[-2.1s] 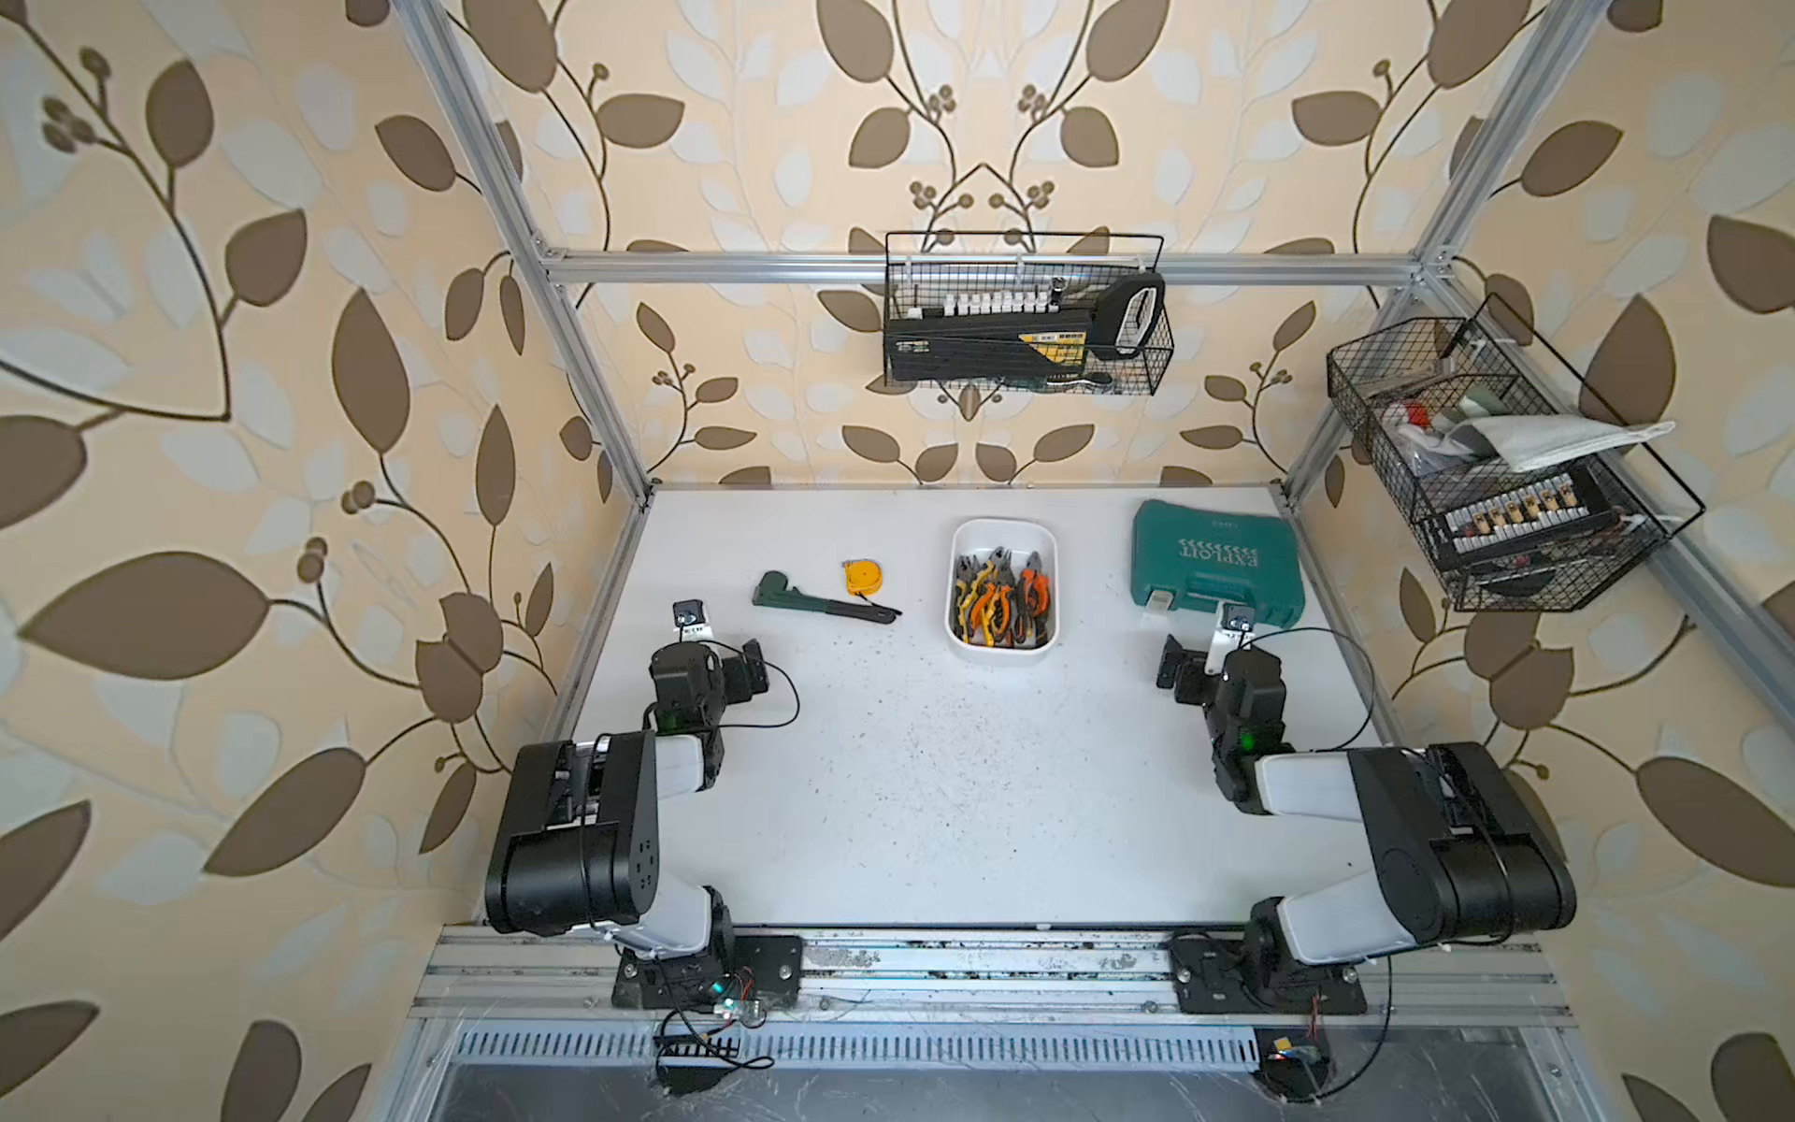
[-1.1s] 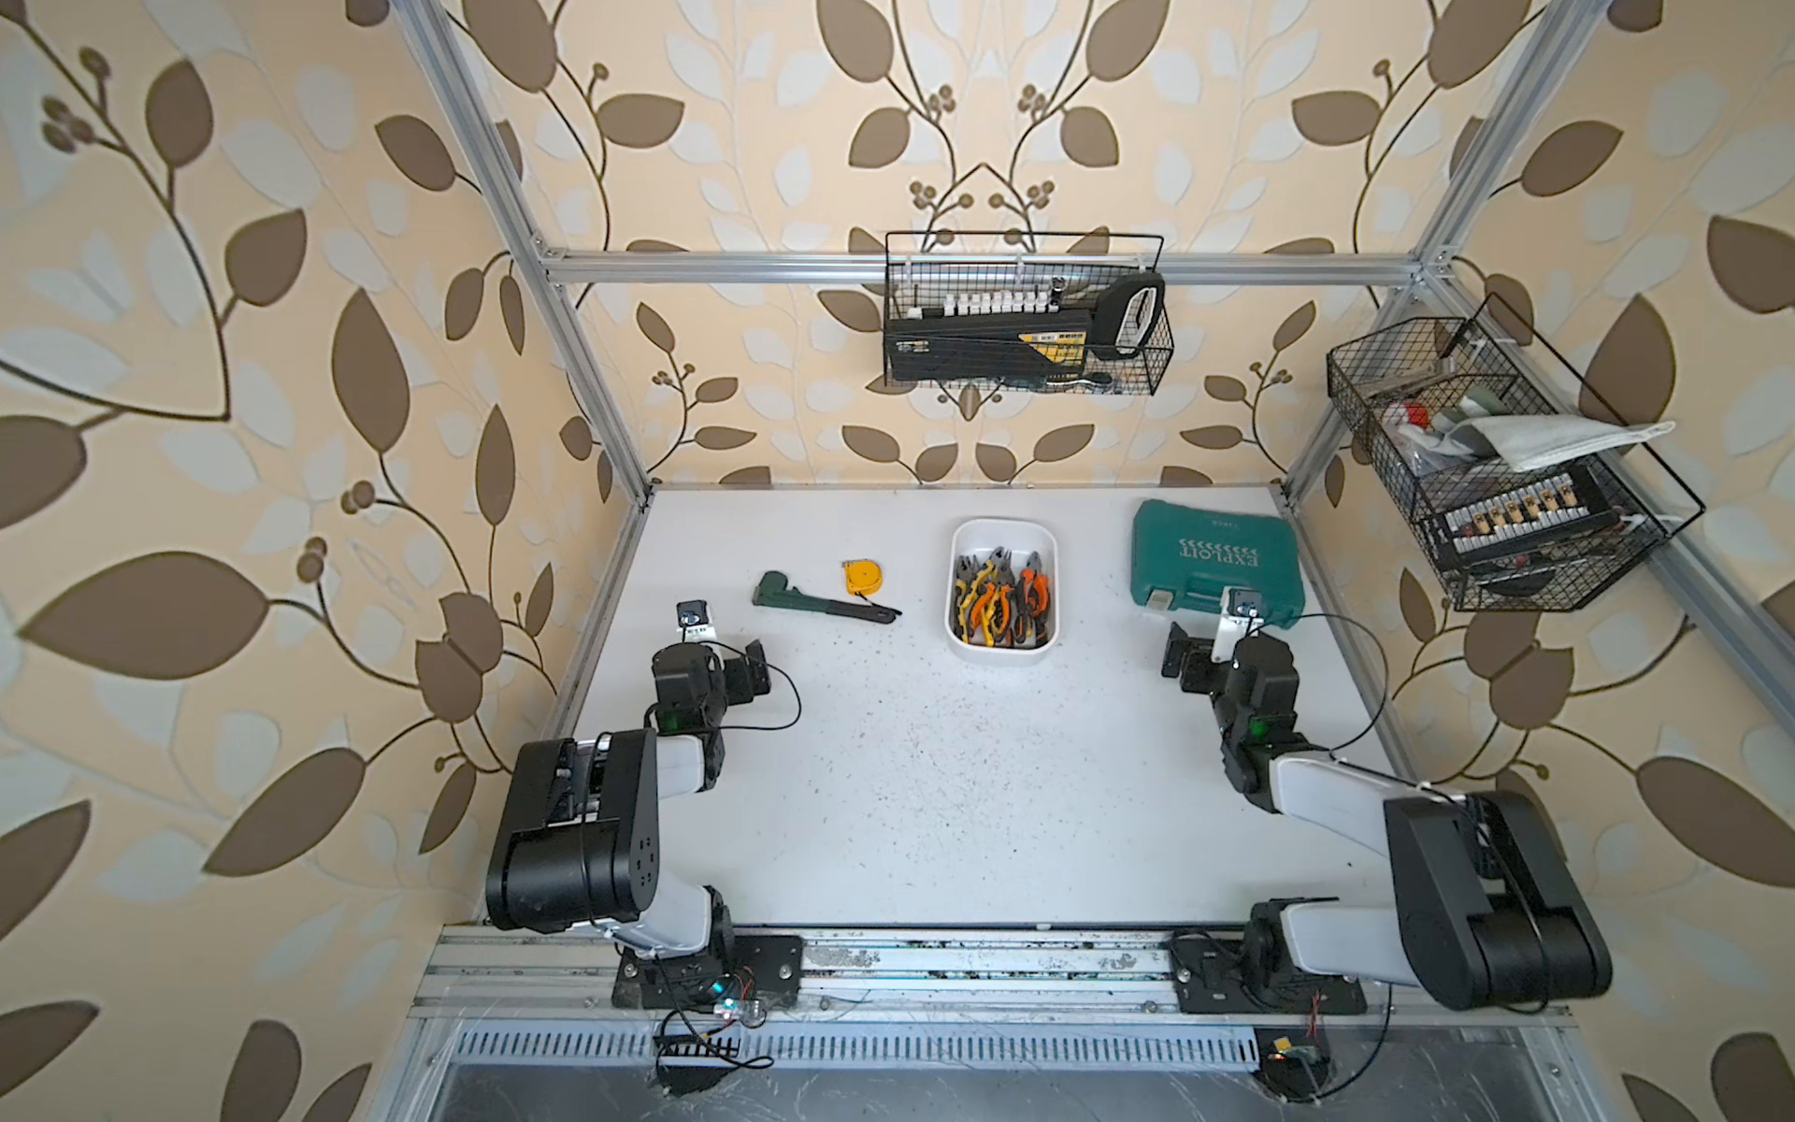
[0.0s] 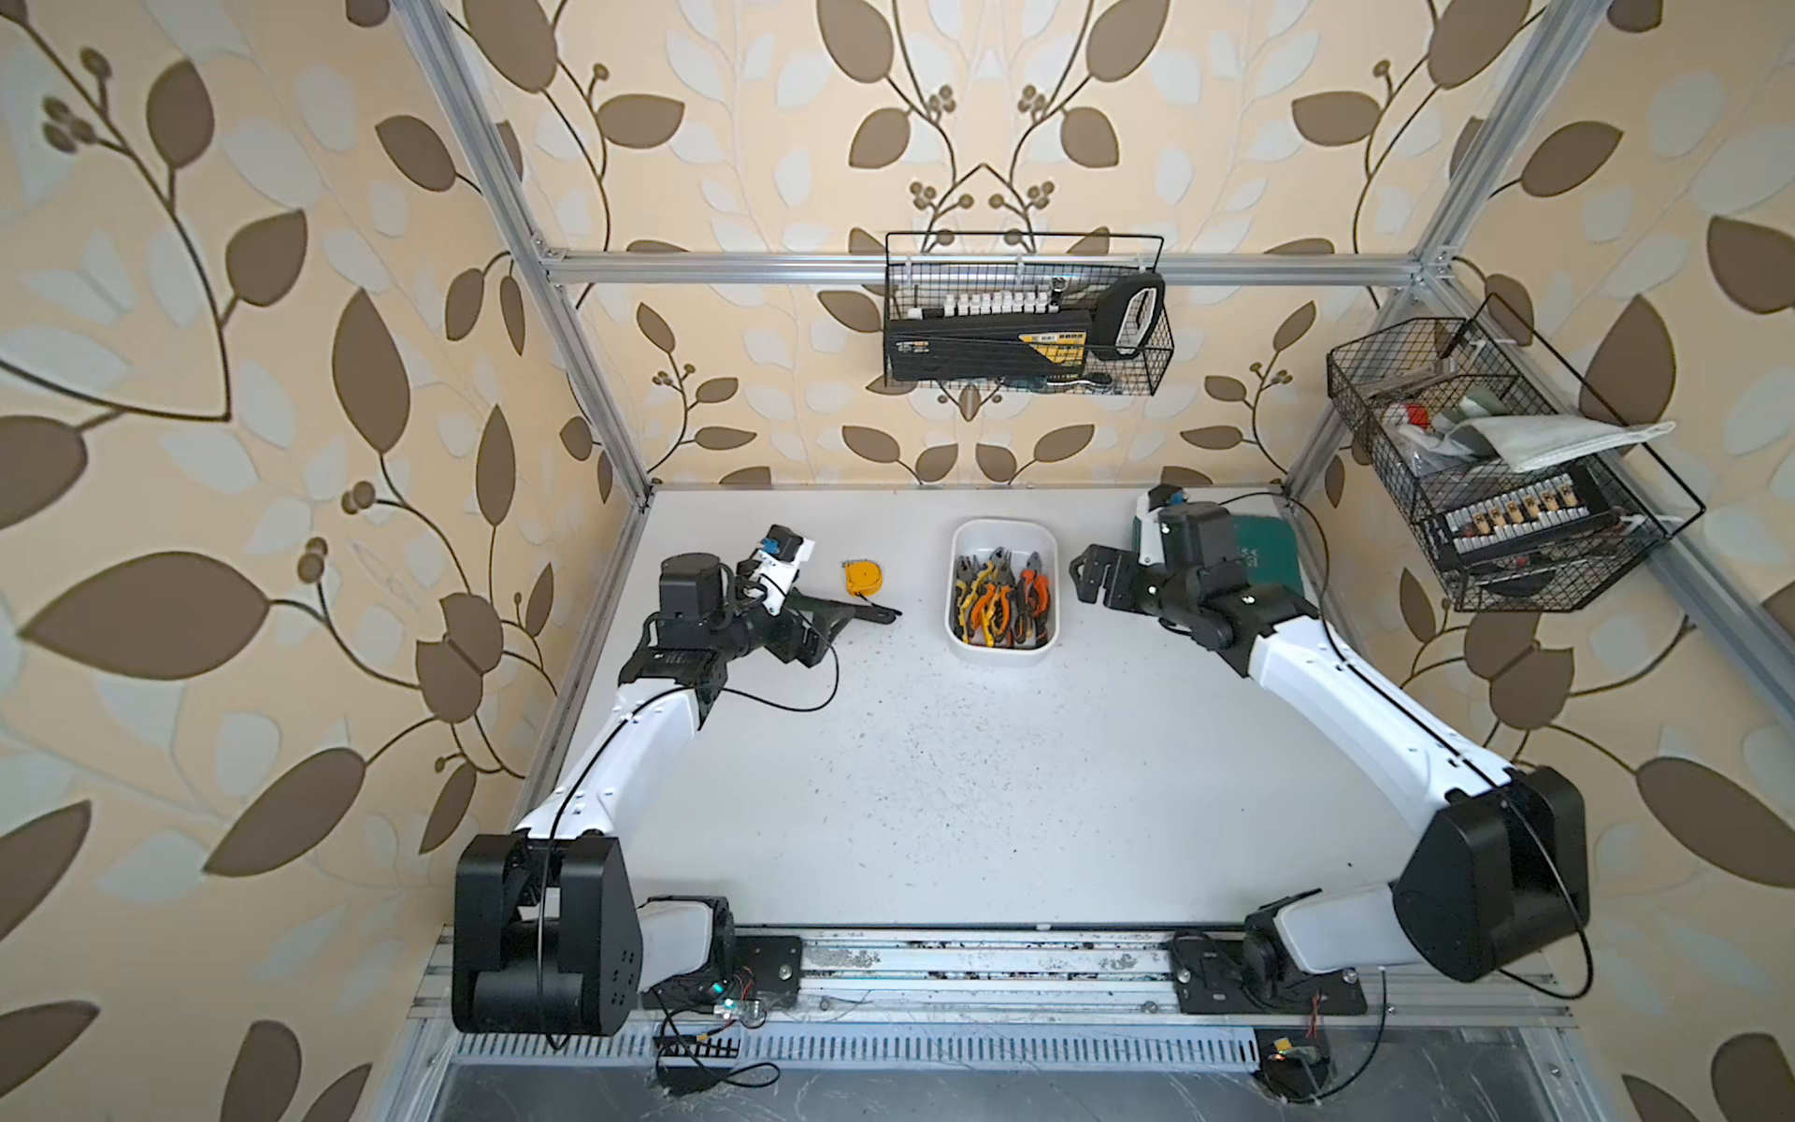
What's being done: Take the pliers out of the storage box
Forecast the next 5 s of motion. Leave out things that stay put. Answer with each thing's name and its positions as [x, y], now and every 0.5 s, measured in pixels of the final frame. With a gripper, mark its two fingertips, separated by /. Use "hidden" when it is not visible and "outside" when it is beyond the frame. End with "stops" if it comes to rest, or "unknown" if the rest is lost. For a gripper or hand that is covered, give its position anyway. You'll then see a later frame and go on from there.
orange and black combination pliers: [1032, 595] [1032, 595] [1032, 595] [1032, 595] [1032, 595] [1032, 595] [1035, 597] [1052, 606] [1083, 625] [1124, 702] [1113, 710]
robot's left gripper: [796, 575]/[850, 612] [864, 587]/[906, 630] [870, 591]/[911, 635] [870, 593]/[911, 637] [871, 596]/[911, 639] [871, 598]/[911, 640] [872, 598]/[913, 637] [860, 574]/[909, 602] [895, 587]/[927, 640] [941, 614]/[966, 676] [945, 619]/[968, 681]
robot's right gripper: [1073, 567]/[1137, 579] [1004, 581]/[1057, 593] [1019, 582]/[1041, 590] [1019, 577]/[1040, 585] [1017, 576]/[1047, 584] [1014, 586]/[1031, 591] [1016, 585]/[1025, 587] [1018, 591]/[1027, 590] [1060, 628]/[1071, 627] [1103, 709]/[1114, 709] [1089, 717]/[1104, 718]

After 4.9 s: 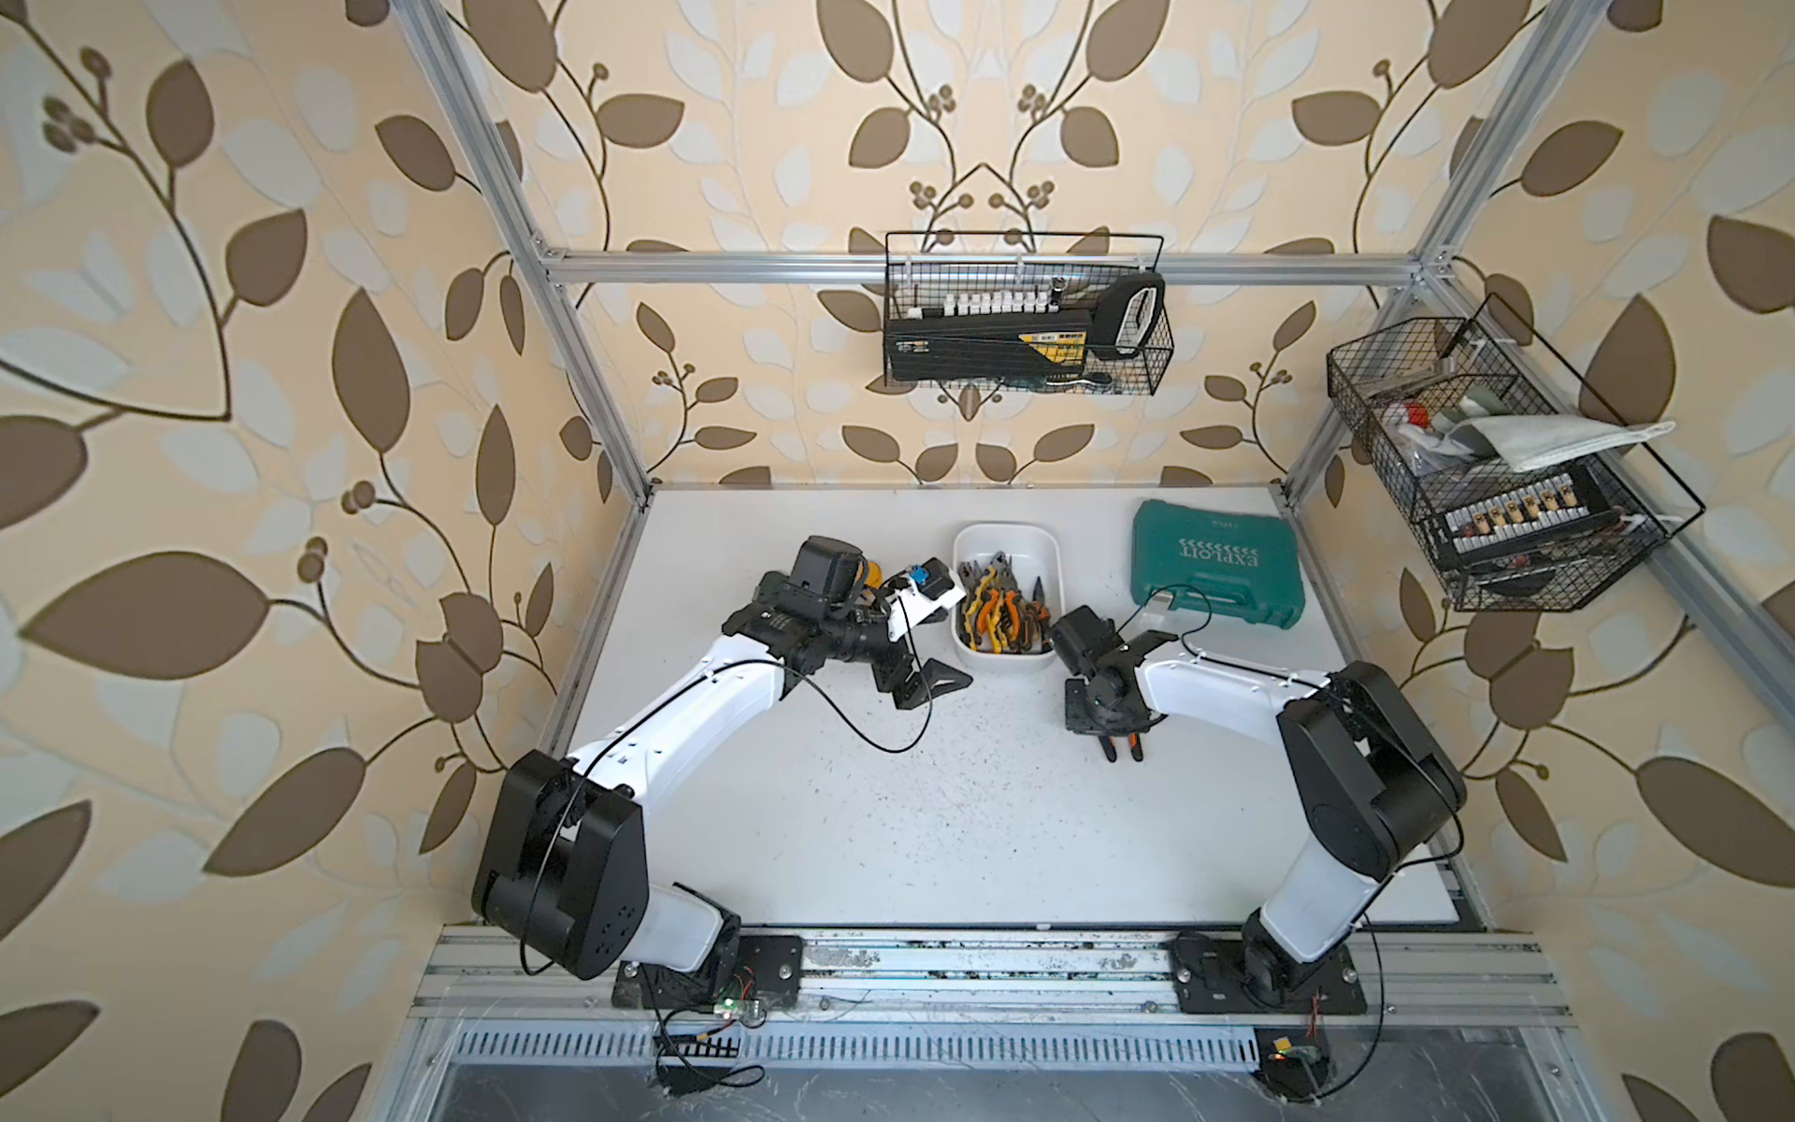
orange needle-nose pliers: [999, 603] [999, 603] [999, 603] [999, 603] [999, 603] [1001, 603] [1009, 598] [1030, 635] [1049, 707] [1050, 731] [1054, 721]
robot's left gripper: [945, 617]/[968, 680] [942, 621]/[965, 684] [916, 624]/[946, 683] [904, 600]/[940, 657] [895, 591]/[933, 645] [897, 593]/[934, 647] [899, 595]/[936, 647] [921, 600]/[953, 657] [930, 626]/[959, 689] [925, 641]/[955, 703] [924, 641]/[955, 703]
robot's right gripper: [1092, 720]/[1105, 721] [1082, 715]/[1109, 718] [1036, 633]/[1084, 639] [994, 573]/[1031, 579] [997, 572]/[1025, 578] [998, 580]/[1008, 582] [1002, 570]/[1013, 572] [1033, 588]/[1044, 590] [1043, 677]/[1055, 679] [1039, 705]/[1051, 706] [1036, 695]/[1066, 698]

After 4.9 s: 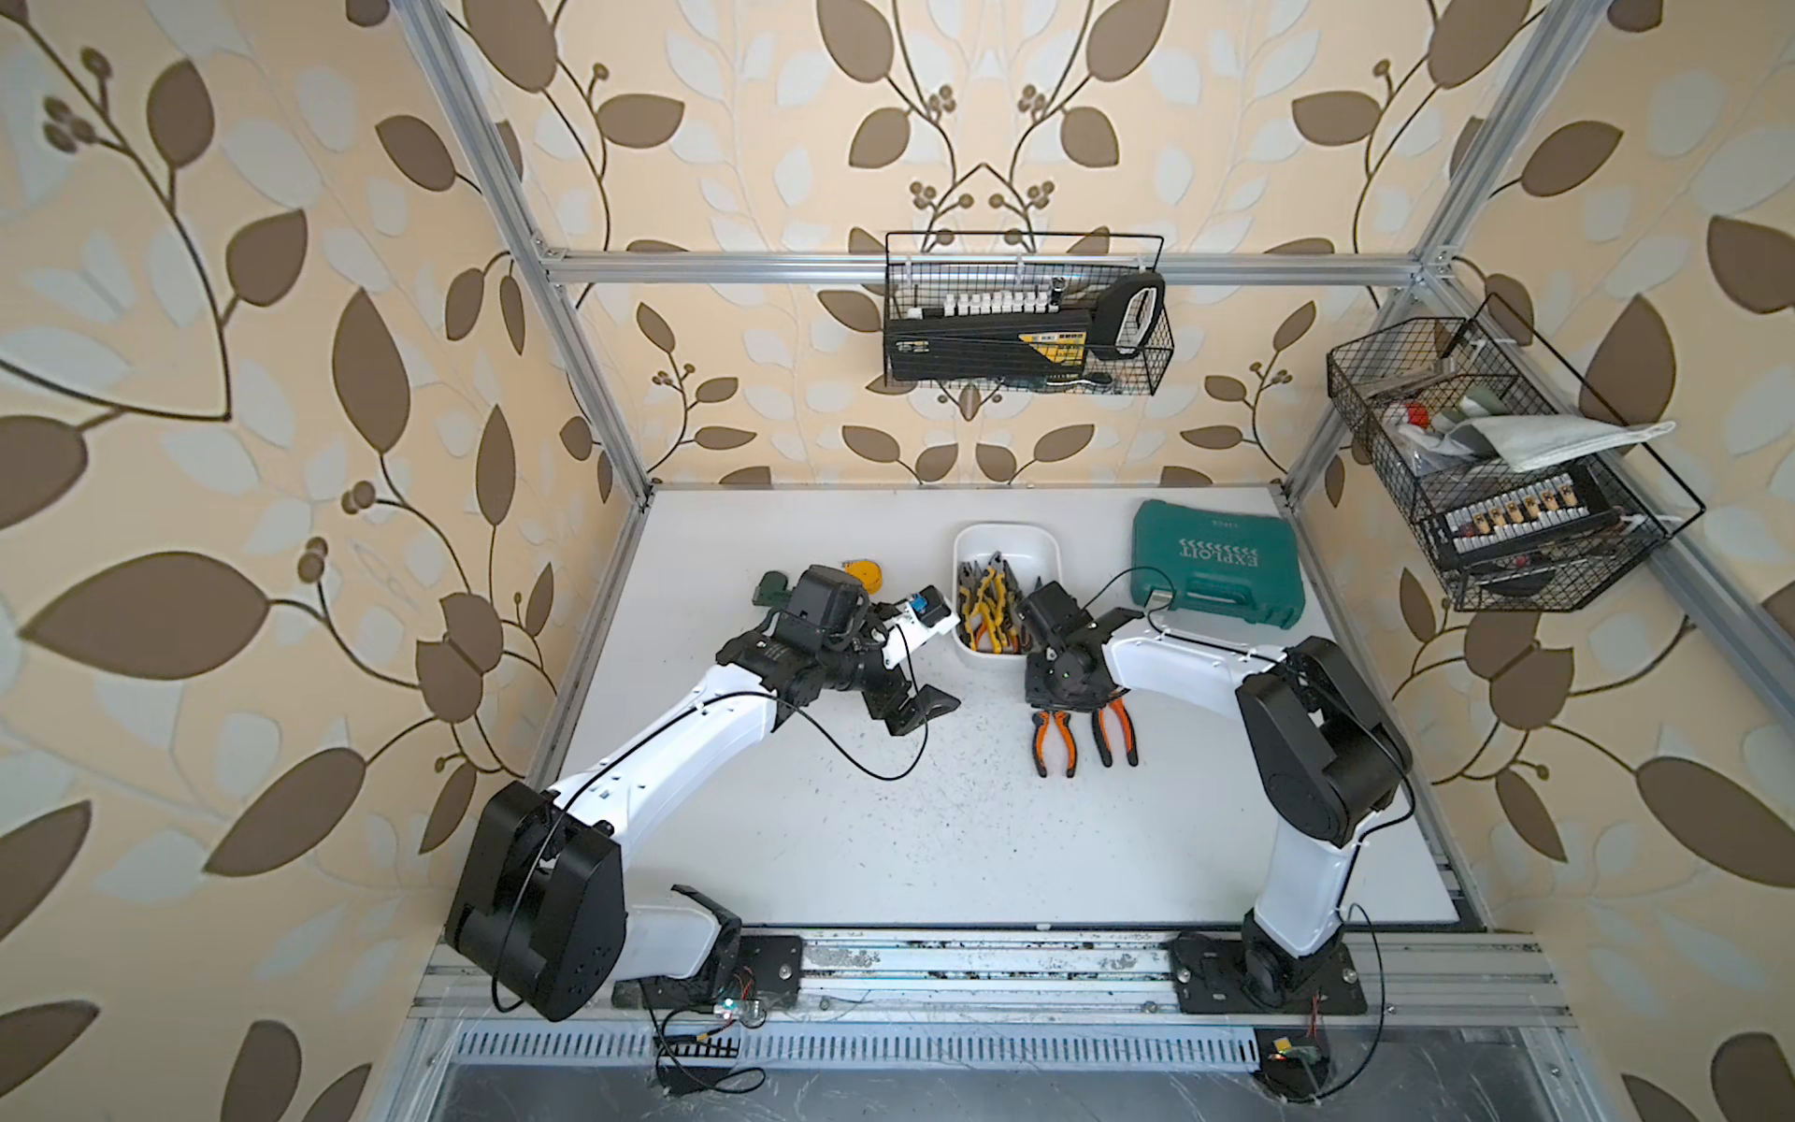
robot's right gripper: [1038, 695]/[1064, 698] [1034, 661]/[1077, 667] [1001, 585]/[1042, 598] [976, 574]/[1013, 587] [972, 579]/[1007, 591] [976, 578]/[1007, 588] [983, 586]/[1011, 595] [983, 598]/[1014, 605] [986, 584]/[1018, 595] [978, 574]/[1005, 586] [965, 593]/[995, 604]

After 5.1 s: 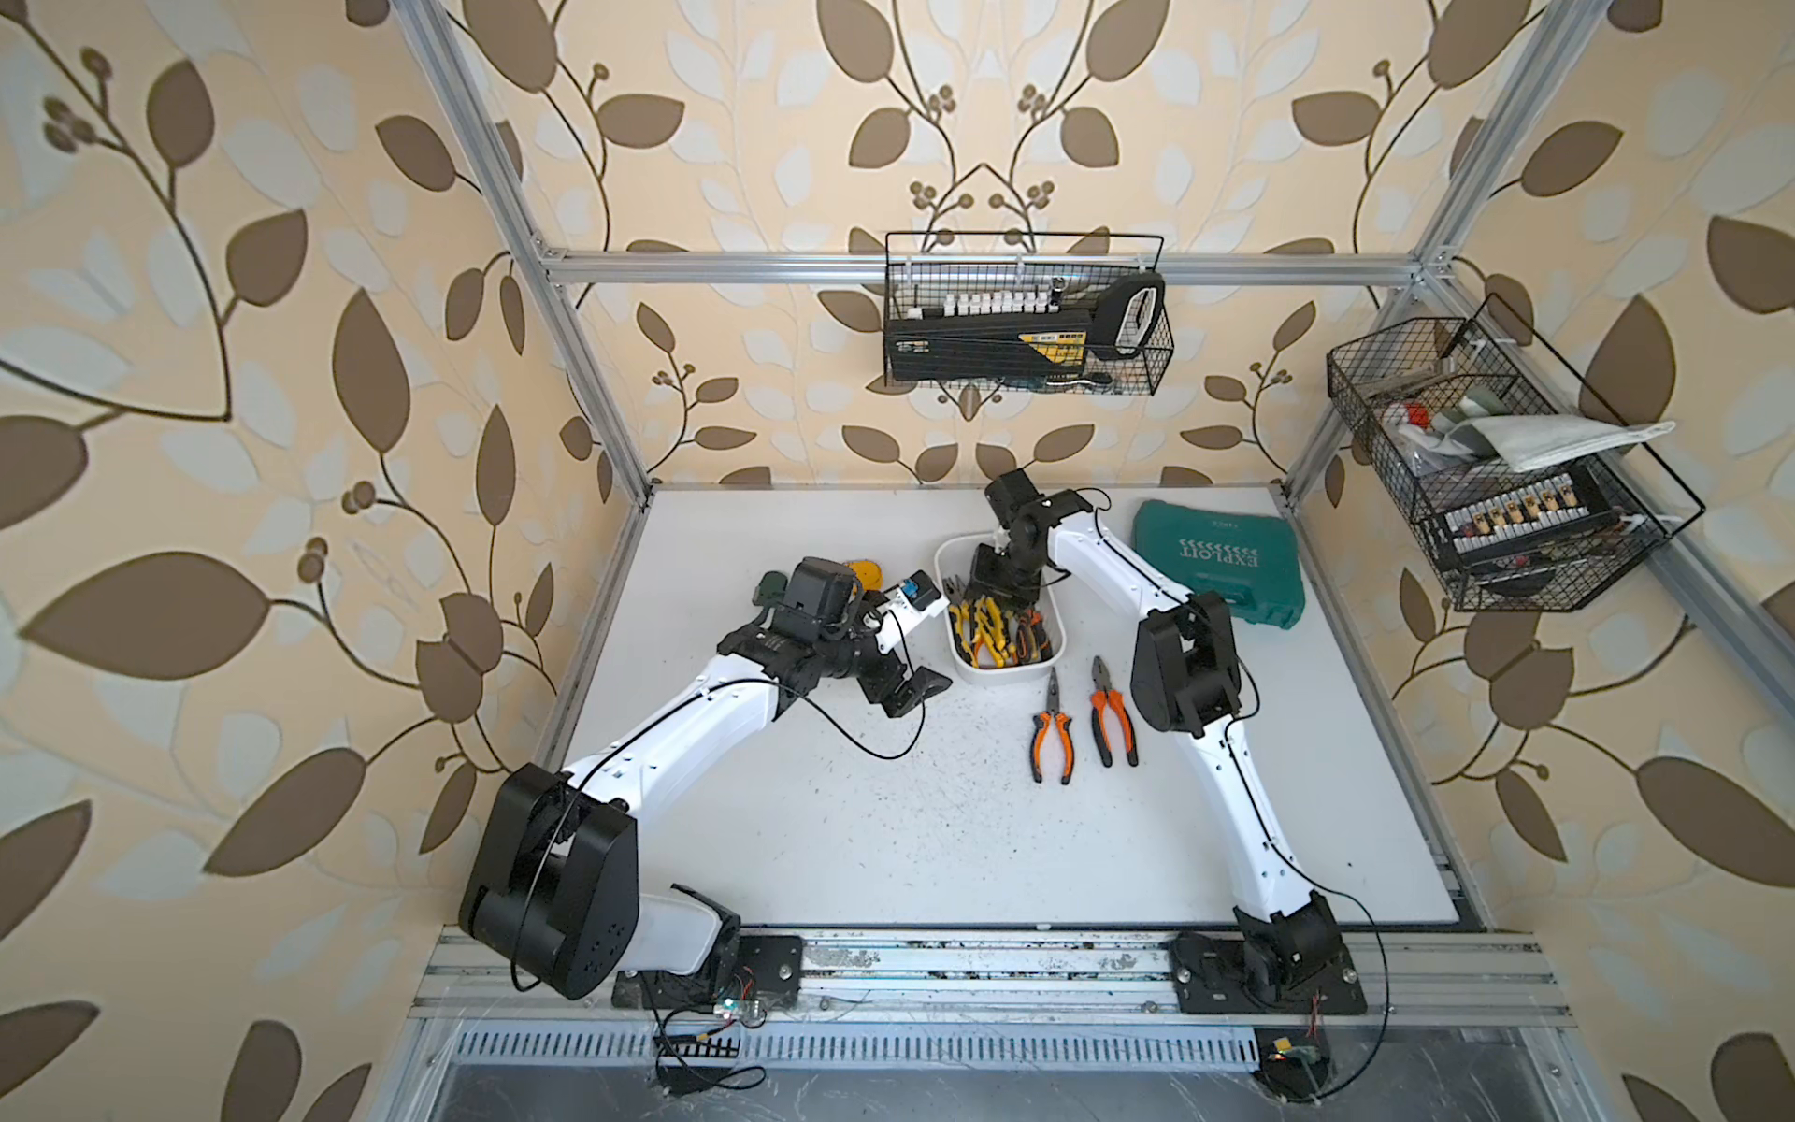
yellow and black pliers: [990, 614] [993, 613] [1007, 605] [1081, 619] [1164, 674] [1180, 695] [1179, 705] stops
robot's left gripper: [912, 625]/[947, 683] [912, 625]/[947, 683] [913, 624]/[949, 681] [959, 615]/[989, 676] [1035, 623]/[1057, 689] [1054, 622]/[1076, 689] [1041, 623]/[1065, 688] [930, 593]/[965, 649] [906, 606]/[944, 662] stops
robot's right gripper: [966, 596]/[993, 606] [974, 594]/[994, 601] [986, 578]/[1006, 585] [1054, 592]/[1077, 598] [1155, 649]/[1179, 655] [1159, 687]/[1183, 691] [1154, 685]/[1195, 690] [1078, 615]/[1124, 617] [1004, 600]/[1037, 602] stops

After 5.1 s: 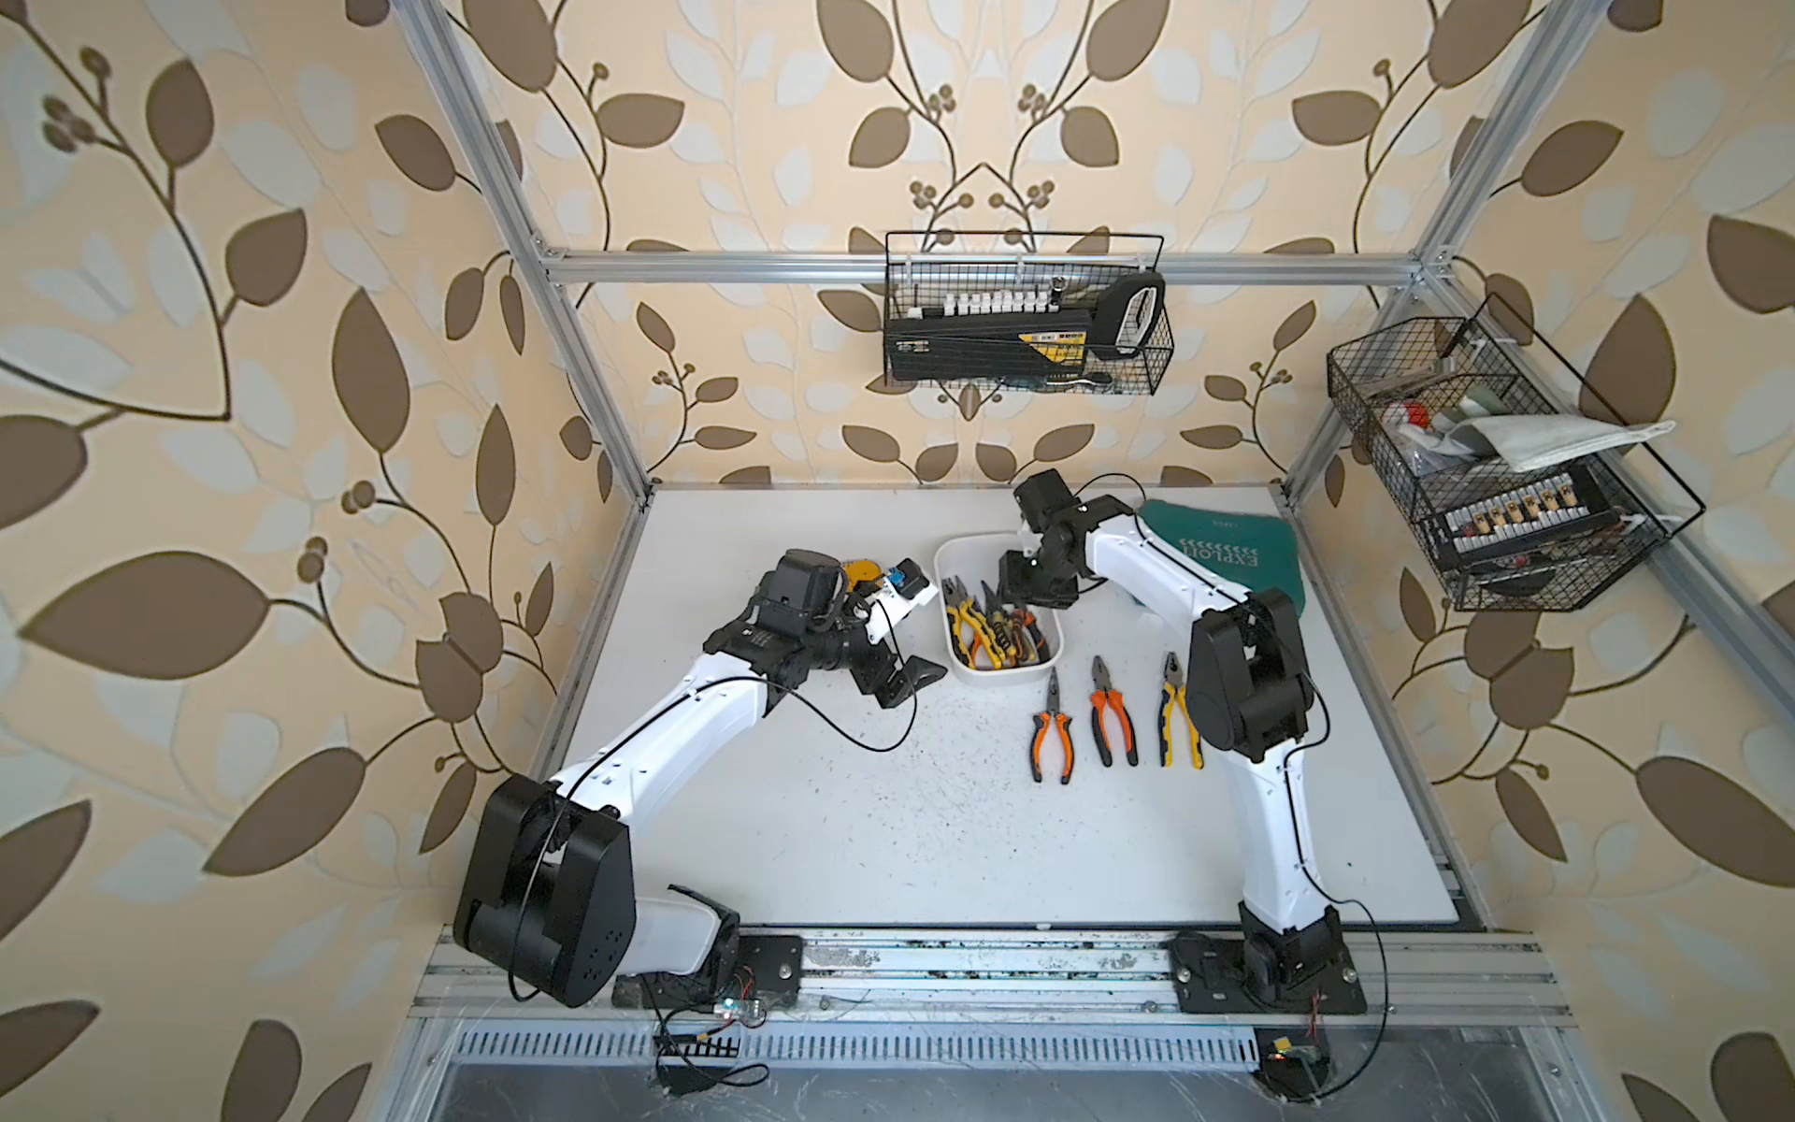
robot's left gripper: [906, 614]/[942, 671] [909, 613]/[944, 670] [910, 610]/[945, 667] [910, 608]/[948, 659] [908, 595]/[953, 635] [903, 587]/[952, 596] [913, 612]/[965, 619] [905, 614]/[960, 624] [904, 608]/[960, 622] [906, 610]/[962, 629] [907, 615]/[961, 637]

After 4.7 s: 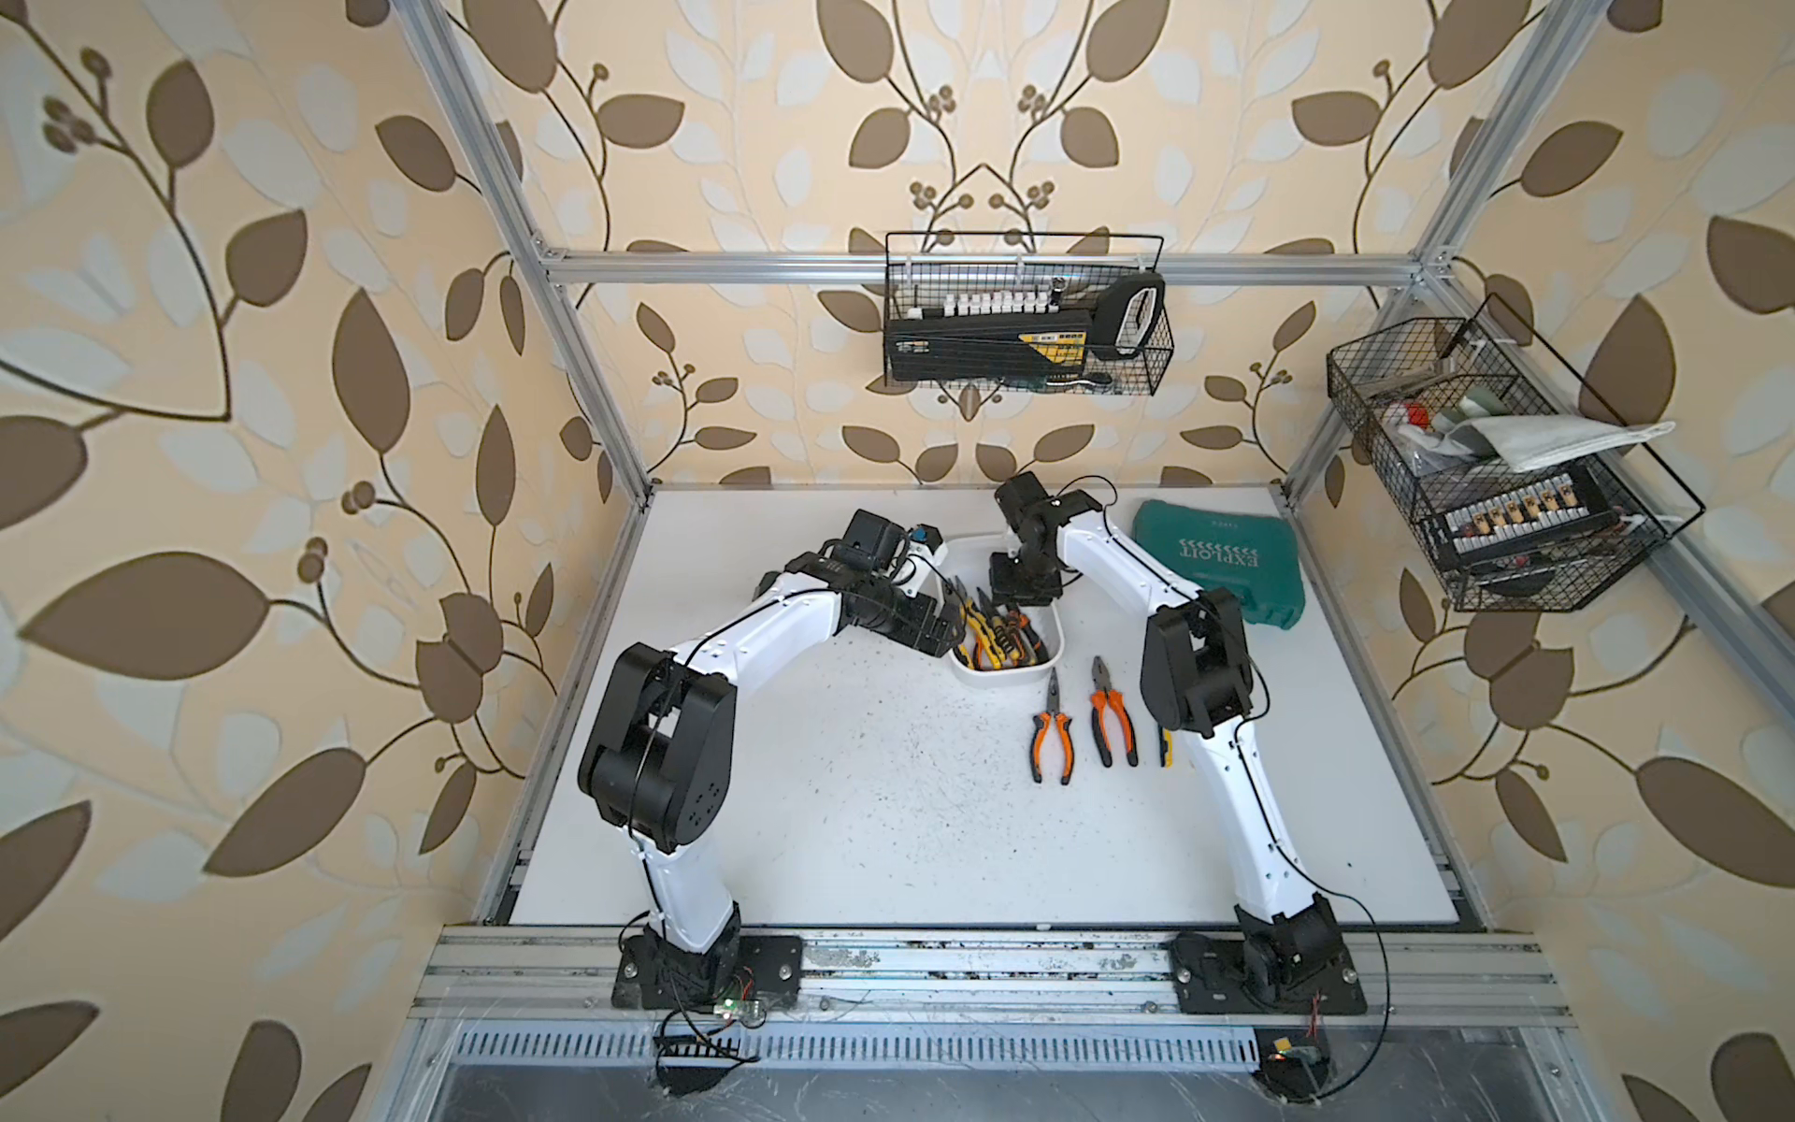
dark grey and red pliers: [1024, 623] [1019, 625] [1014, 626] [1010, 628] [1007, 629] [1004, 630] [1001, 631] [1001, 631] [1001, 631] [1041, 628] [1081, 625]
robot's right gripper: [995, 602]/[1019, 604] [1000, 598]/[1008, 598] [1006, 585]/[1011, 585] [993, 588]/[997, 589] [971, 584]/[999, 588] [988, 602]/[1015, 605] [988, 608]/[1016, 611] [995, 611]/[1009, 614] [995, 606]/[1005, 608] [991, 570]/[1001, 572] [1018, 560]/[1029, 562]

